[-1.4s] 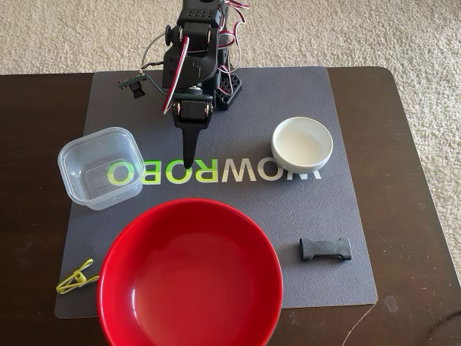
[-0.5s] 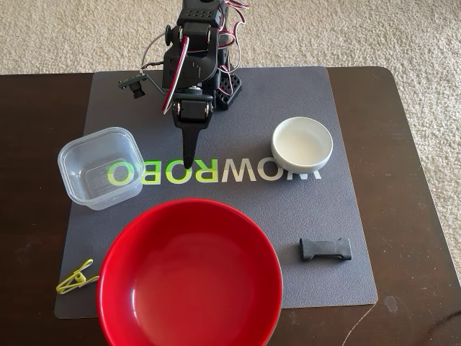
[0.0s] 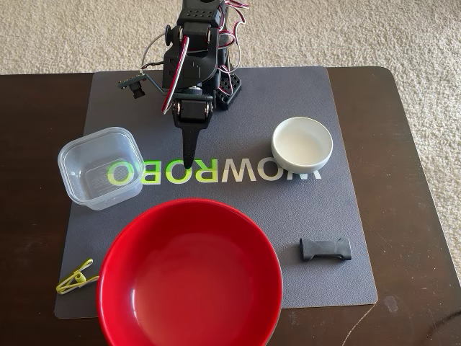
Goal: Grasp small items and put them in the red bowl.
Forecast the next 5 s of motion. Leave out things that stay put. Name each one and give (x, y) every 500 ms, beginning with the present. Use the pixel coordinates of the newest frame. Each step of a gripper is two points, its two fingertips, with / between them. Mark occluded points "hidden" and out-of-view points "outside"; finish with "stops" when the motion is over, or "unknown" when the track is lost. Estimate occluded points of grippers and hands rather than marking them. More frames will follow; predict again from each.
small white bowl: (302, 145) (302, 145) (302, 145) (302, 145) (302, 145) (302, 145) (302, 145) (302, 145) (302, 145) (300, 147) (294, 158)
black robot gripper: (187, 167)/(188, 169) (187, 167)/(188, 169) (187, 167)/(188, 169) (187, 167)/(188, 169) (187, 167)/(188, 169) (187, 167)/(188, 169) (182, 173)/(194, 178) (229, 141)/(267, 143) (245, 141)/(279, 138) (256, 146)/(281, 143) (256, 154)/(269, 153)

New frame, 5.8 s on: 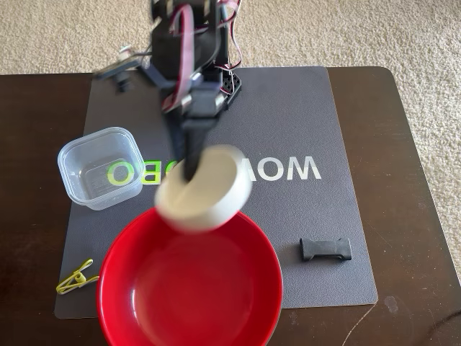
small white bowl: (203, 189) (156, 307) (179, 291) stops
black rubber sleeve: (326, 249) (326, 249) (326, 249) (326, 249) (326, 249) (325, 248) (319, 242) (309, 228) (220, 257) (174, 288) (177, 294)
black robot gripper: (185, 178)/(189, 180) (152, 278)/(152, 283) (166, 265)/(171, 278) (205, 212)/(232, 240) (324, 200)/(345, 223) (323, 230)/(338, 253) (319, 236)/(325, 247) (309, 222)/(314, 231) (213, 247)/(215, 262) (158, 259)/(157, 281) (52, 224)/(47, 241)

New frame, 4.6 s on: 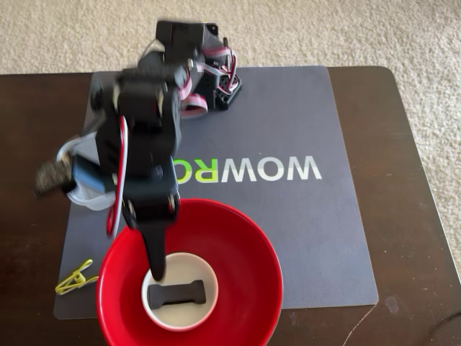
yellow wire clip: (77, 278) (77, 278) (77, 278) (77, 275) (76, 270) (82, 252) (61, 252) (202, 270) (221, 293) (226, 298) (226, 298)
black robot gripper: (158, 257)/(158, 280) (26, 216)/(19, 231) (50, 264)/(40, 290) (59, 263)/(54, 279) (66, 262)/(64, 267) (71, 248)/(70, 254) (50, 246)/(48, 252) (187, 264)/(190, 270) (161, 211)/(168, 233) (107, 164)/(113, 189) (107, 193)/(122, 219)

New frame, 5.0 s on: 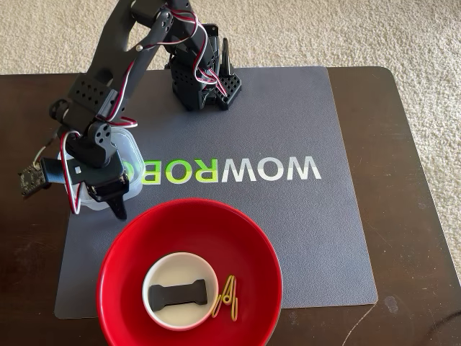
clear plastic container: (102, 168) (128, 181) (157, 202) (196, 253) (201, 250) stops
black robot gripper: (107, 193)/(122, 219) (143, 188)/(152, 200) (174, 199)/(183, 207) (186, 278)/(214, 318) (197, 169)/(205, 187) (204, 141)/(205, 146) (195, 153)/(195, 155) (199, 157)/(200, 159) stops

